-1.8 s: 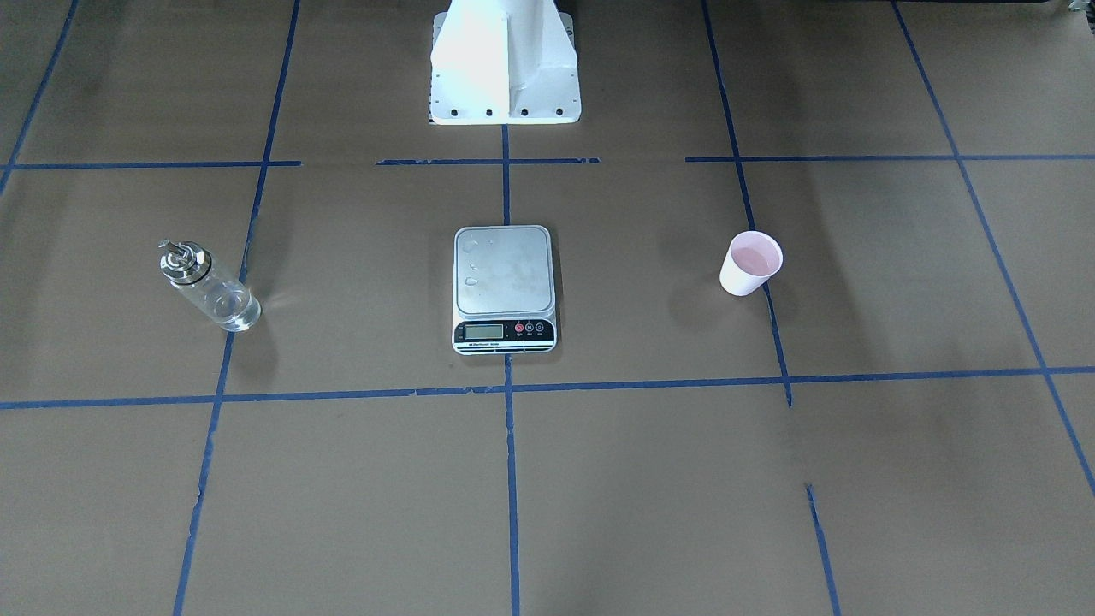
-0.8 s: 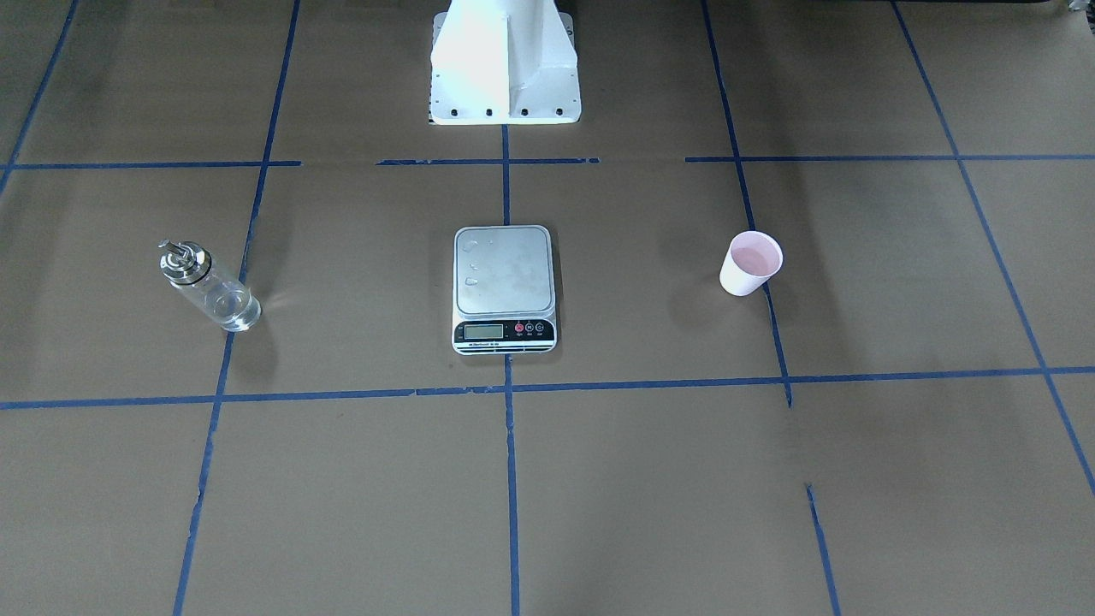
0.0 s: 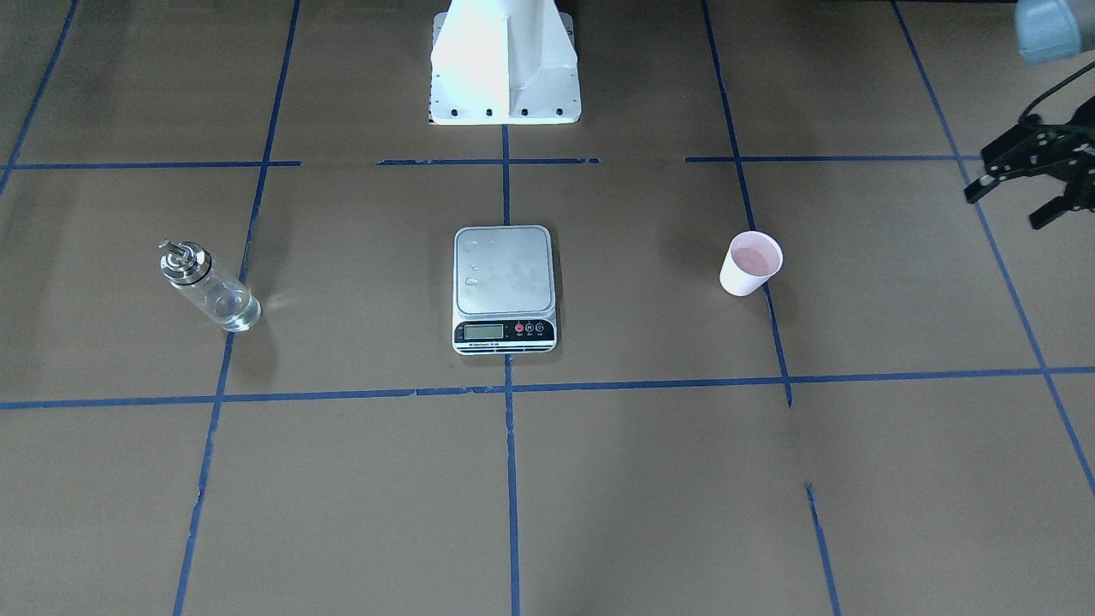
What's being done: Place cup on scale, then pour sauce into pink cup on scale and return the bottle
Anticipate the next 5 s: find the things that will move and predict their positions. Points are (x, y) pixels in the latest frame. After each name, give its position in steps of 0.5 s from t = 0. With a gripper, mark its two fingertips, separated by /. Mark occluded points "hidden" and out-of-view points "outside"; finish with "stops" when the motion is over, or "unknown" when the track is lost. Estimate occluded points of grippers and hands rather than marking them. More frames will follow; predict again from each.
pink cup: (749, 264) (749, 264) (749, 264) (749, 264) (749, 264) (736, 254) (721, 243) (671, 236) (575, 236) (516, 244) (503, 254)
robot's left gripper: (1024, 224)/(963, 200) (879, 235)/(824, 235) (815, 239)/(764, 248) (804, 247)/(754, 257) (794, 247)/(747, 256) (765, 252)/(758, 253) (741, 236)/(739, 236) (662, 213)/(660, 213) (578, 220)/(575, 220) (539, 237)/(537, 238) (525, 248)/(523, 249)

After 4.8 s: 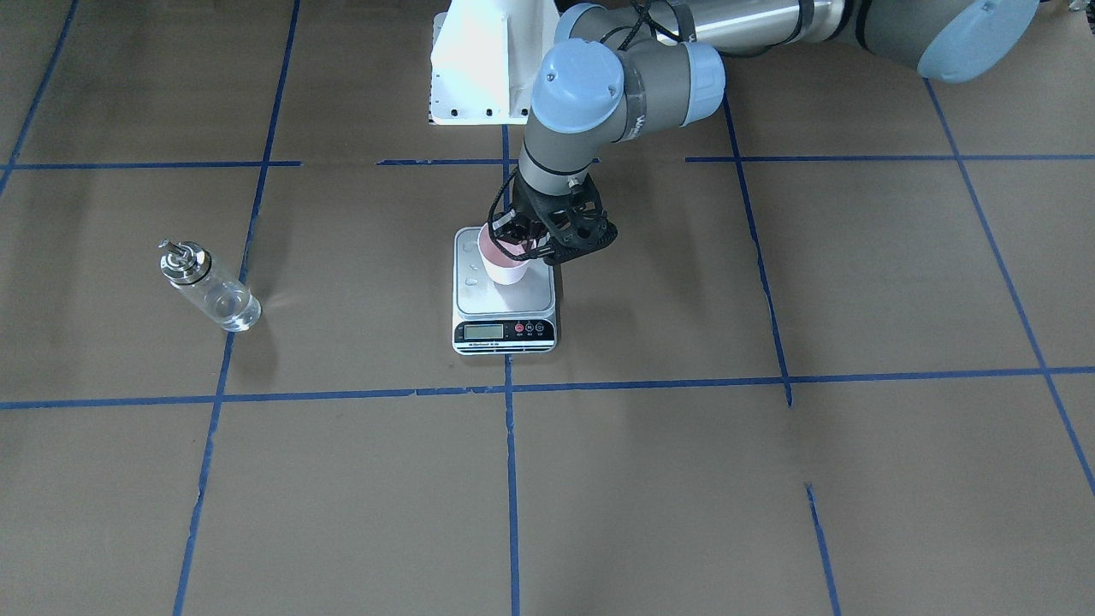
robot's left gripper: (529, 244)/(527, 245) (535, 246)/(513, 253) (554, 231)/(497, 247) (585, 215)/(527, 227) (639, 193)/(575, 199) (715, 192)/(649, 193) (804, 210)/(736, 206) (898, 222)/(825, 214) (988, 234)/(909, 223) (1030, 240)/(948, 229) (1038, 241)/(955, 231)
robot's right gripper: outside outside outside (57, 101)/outside (140, 113)/(74, 118) (218, 147)/(154, 148) (237, 186)/(177, 192) (242, 215)/(178, 221) (242, 233)/(175, 237) (251, 261)/(185, 267) (240, 277)/(172, 283)

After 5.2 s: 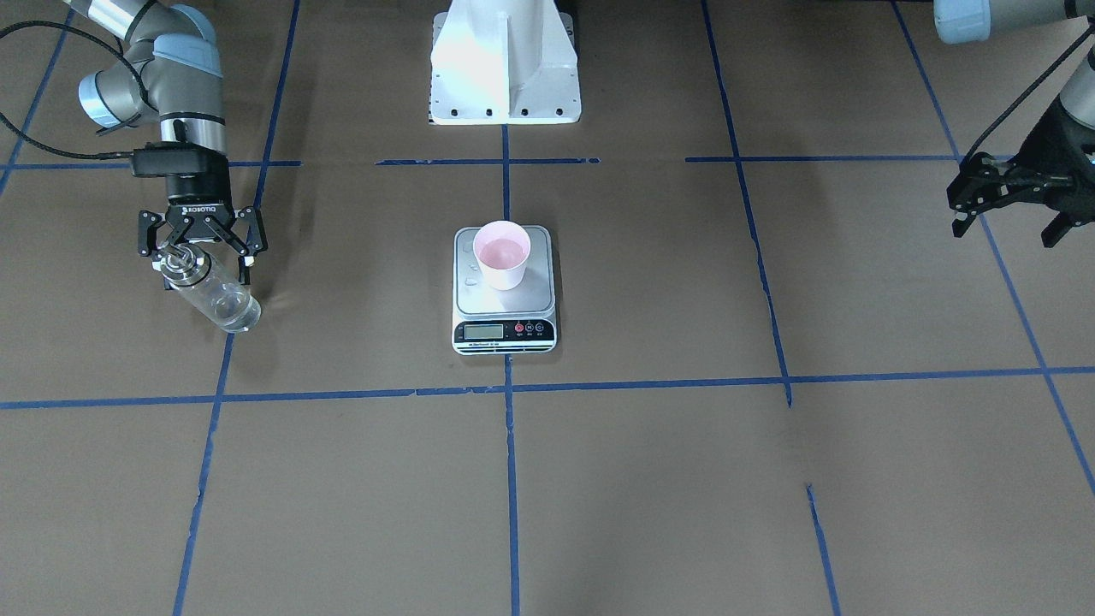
clear bottle with metal spout: (210, 287) (210, 287) (210, 291) (209, 296) (223, 299) (243, 300) (263, 301) (292, 281) (322, 260) (350, 251) (368, 254)
robot's left gripper: (1041, 242)/(957, 232) (1043, 243)/(959, 233) (1043, 243)/(959, 233) (1043, 242)/(959, 233) (1076, 241)/(989, 229) outside outside outside outside outside outside
robot's right gripper: (246, 282)/(178, 288) (252, 290)/(184, 295) (249, 296)/(184, 301) (244, 312)/(193, 318) (244, 313)/(189, 320) (258, 312)/(201, 317) (302, 317)/(242, 318) (328, 292)/(275, 284) (351, 274)/(306, 258) (368, 264)/(332, 245) (383, 273)/(357, 252)

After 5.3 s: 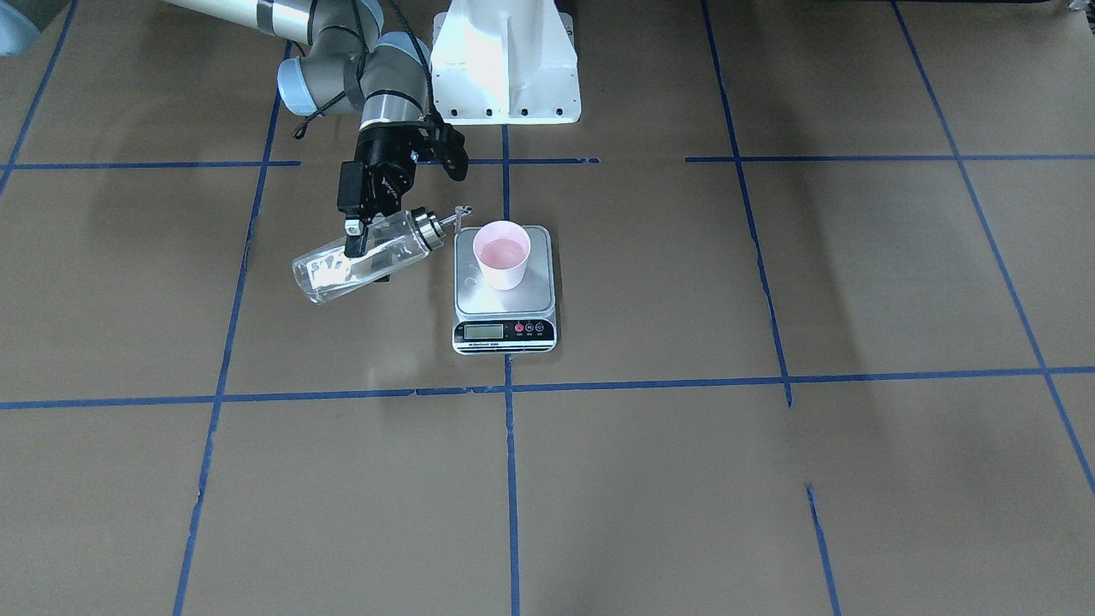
robot's right gripper: (380, 272)/(362, 249) (375, 272)/(364, 247) (371, 267)/(367, 241) (374, 264)/(373, 238) (376, 263)/(376, 236) (376, 263)/(375, 237) (376, 261)/(376, 233) (381, 259)/(377, 232) (390, 259)/(377, 234) (401, 260)/(373, 241) (403, 266)/(359, 256)

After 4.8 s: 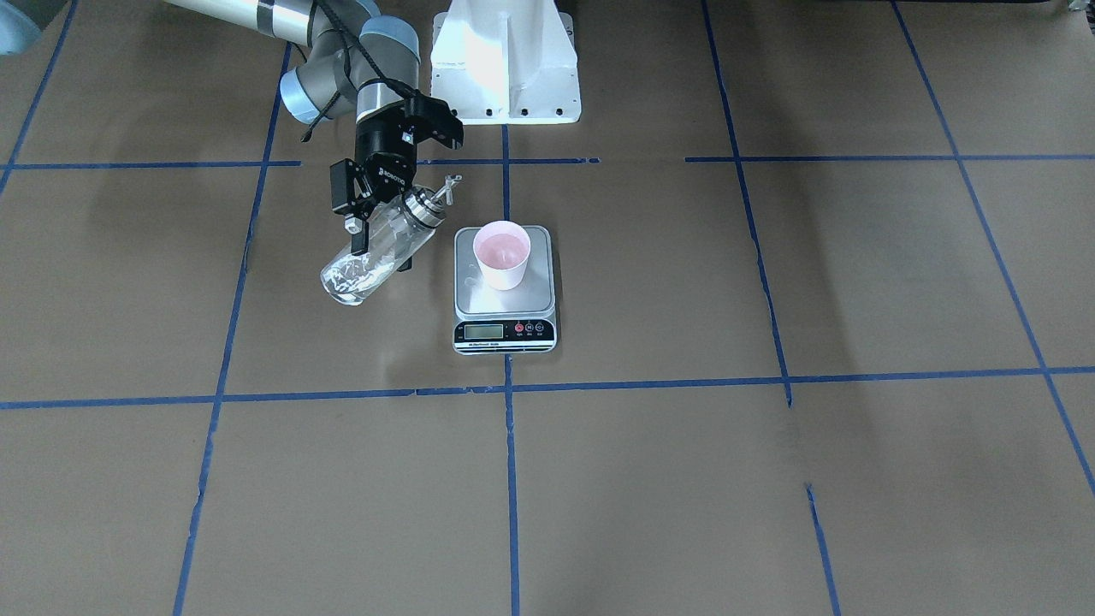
clear bottle with metal spout: (385, 245) (319, 279) (255, 310) (216, 310) (193, 308) (192, 303) (192, 298) (198, 295) (205, 292) stops
robot's right gripper: (405, 262)/(366, 248) (383, 282)/(332, 278) (292, 330)/(236, 329) (265, 338)/(214, 337) (216, 323)/(165, 320) (215, 319)/(164, 316) (236, 309)/(186, 308) (241, 306)/(192, 306) (243, 305)/(195, 304) (246, 303)/(190, 302) (257, 290)/(190, 289)

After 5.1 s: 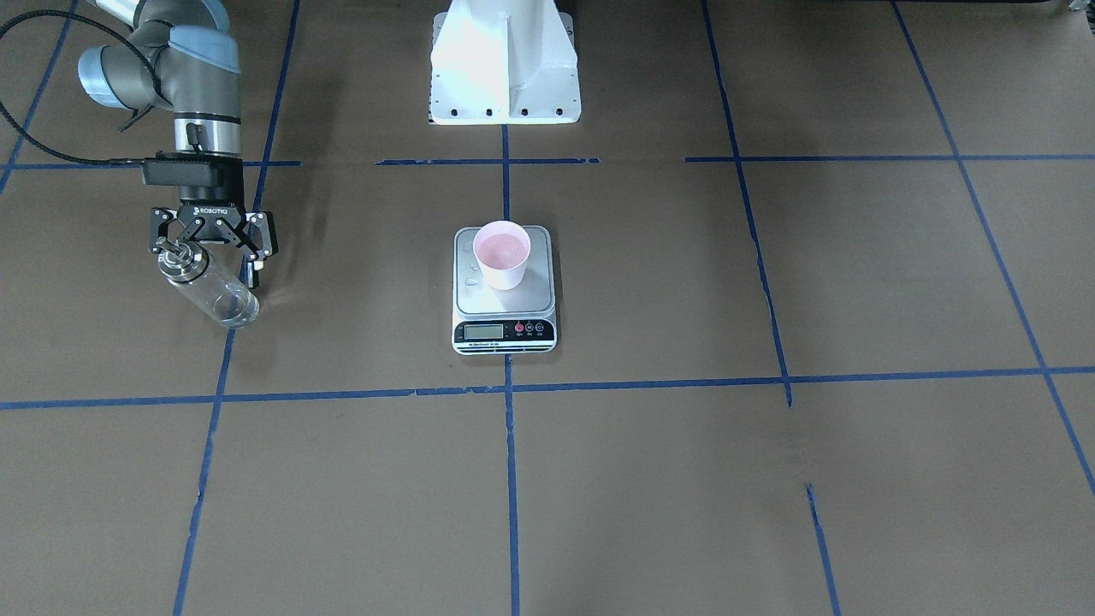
robot's right gripper: (256, 286)/(189, 286) (240, 248)/(174, 249) (215, 197)/(142, 195) (186, 146)/(102, 135) (160, 153)/(62, 144) (42, 199)/outside outside outside outside outside outside

